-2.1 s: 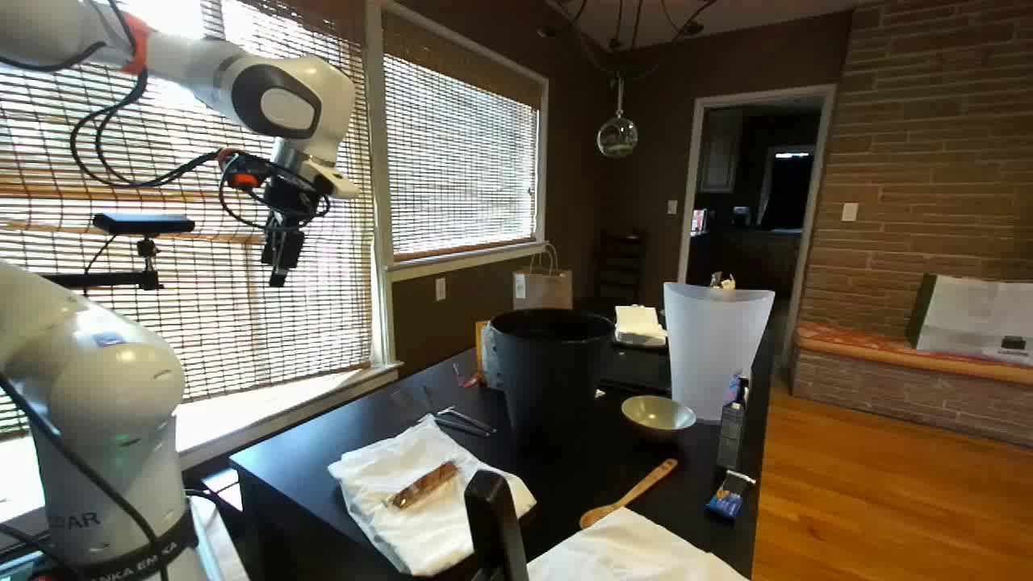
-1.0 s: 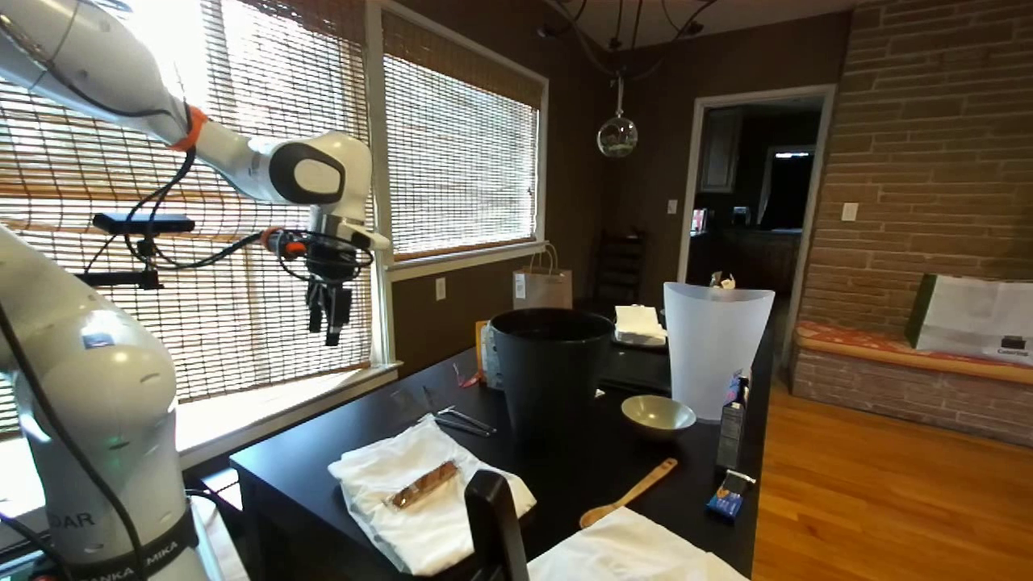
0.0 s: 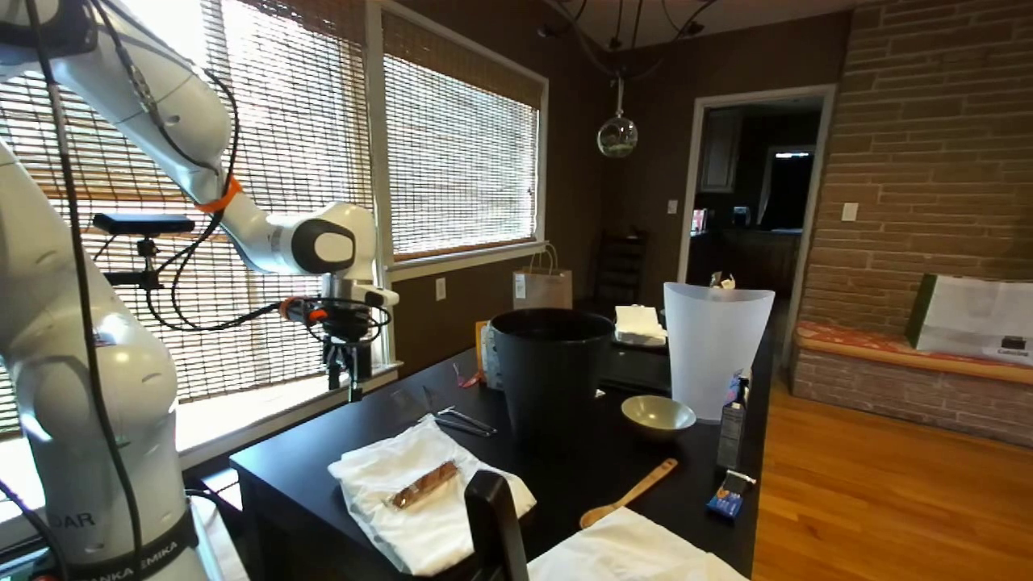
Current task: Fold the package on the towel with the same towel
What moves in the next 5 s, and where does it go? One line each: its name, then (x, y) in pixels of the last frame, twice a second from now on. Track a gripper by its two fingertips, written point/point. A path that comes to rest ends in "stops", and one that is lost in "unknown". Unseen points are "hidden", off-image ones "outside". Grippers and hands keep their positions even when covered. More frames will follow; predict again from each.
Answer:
gripper: (357, 400)/(337, 389) (374, 414)/(351, 405) (382, 434)/(358, 425) (388, 439)/(365, 431) (392, 445)/(371, 437) (394, 447)/(375, 438) (389, 452)/(373, 443) (385, 449)/(377, 445) (386, 448)/(381, 445) (385, 446)/(384, 446) (393, 432)/(392, 432)

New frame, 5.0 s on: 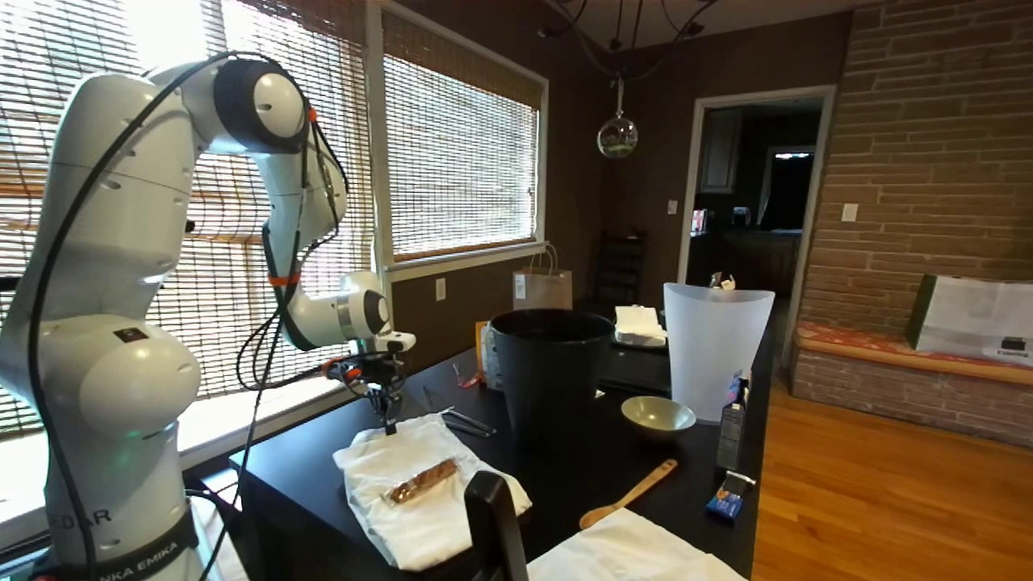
gripper: (393, 432)/(392, 432) (397, 423)/(396, 422) (406, 427)/(405, 427) (413, 443)/(412, 443) (412, 452)/(412, 452) (420, 458)/(417, 456) (427, 456)/(416, 450) (433, 457)/(415, 450) (447, 474)/(426, 468) (447, 487)/(425, 481) (455, 489)/(433, 484)

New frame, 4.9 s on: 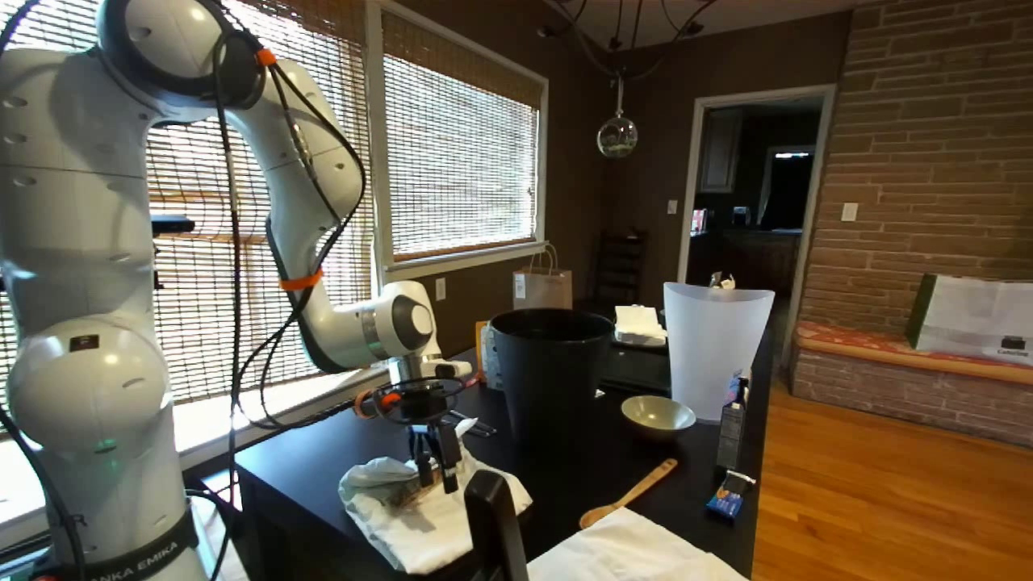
gripper: (453, 489)/(431, 484) (471, 489)/(448, 481) (468, 502)/(443, 490) (477, 532)/(452, 507) (477, 536)/(453, 504) (482, 542)/(457, 508) (477, 551)/(458, 524) (481, 543)/(474, 534) (489, 534)/(487, 533) (486, 502)/(484, 500) (462, 475)/(460, 474)

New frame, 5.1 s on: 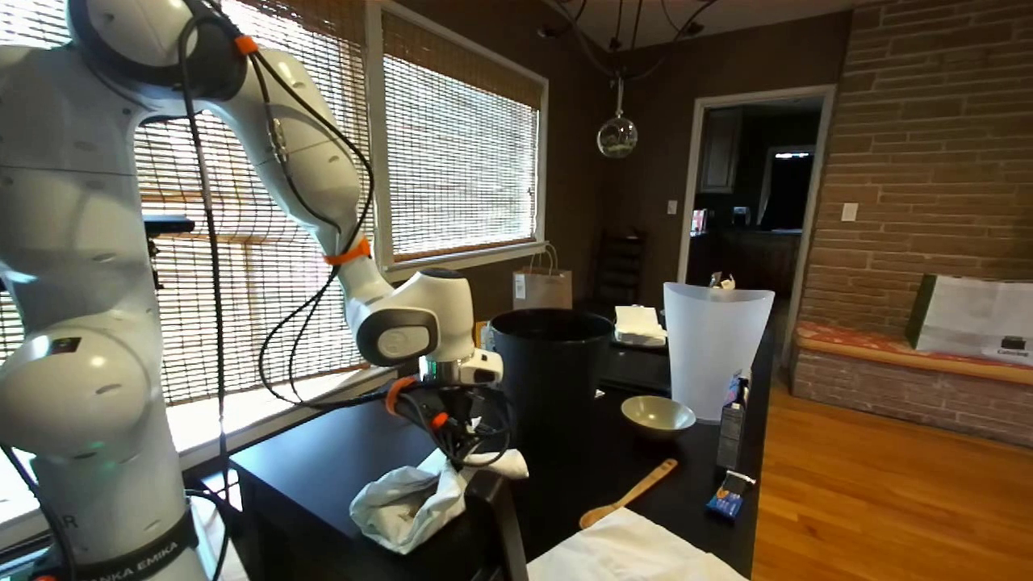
white towel: (434, 497) (431, 484) (421, 479) (408, 482) (394, 489) (389, 486) (389, 489) (393, 490) stops
gripper: (458, 470)/(456, 469) (456, 449)/(454, 448) (436, 448)/(434, 447) (416, 454)/(414, 453) (394, 475)/(391, 475) (388, 484)/(386, 483) (395, 491)/(385, 487) (405, 488)/(377, 474) (410, 475)/(377, 457) (414, 471)/(381, 453) (414, 465)/(382, 449)

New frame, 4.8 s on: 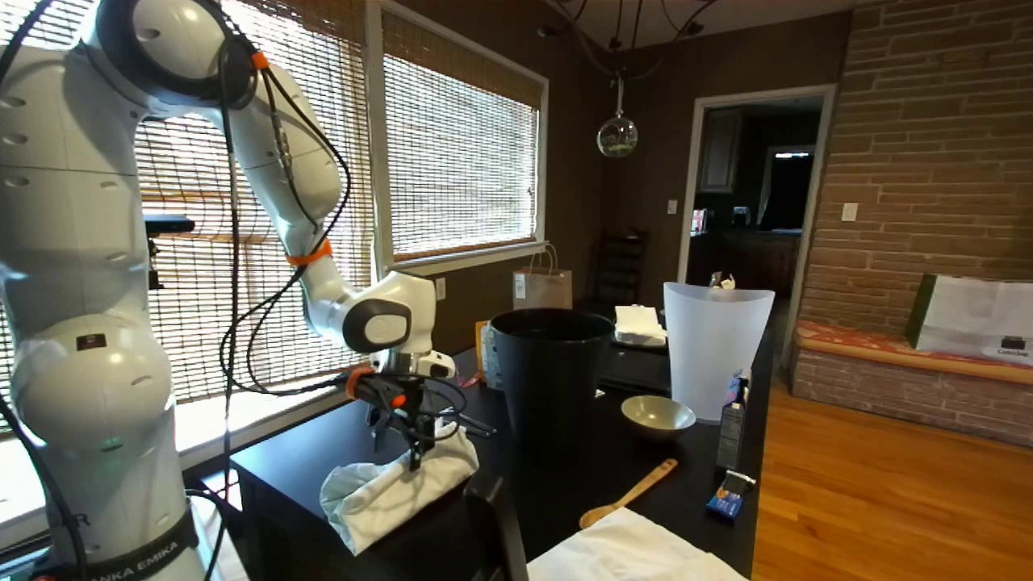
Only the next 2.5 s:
gripper: (415, 468)/(383, 451) (411, 460)/(380, 444) (420, 432)/(389, 417) (426, 398)/(395, 386) (434, 374)/(403, 364) (441, 354)/(410, 346)

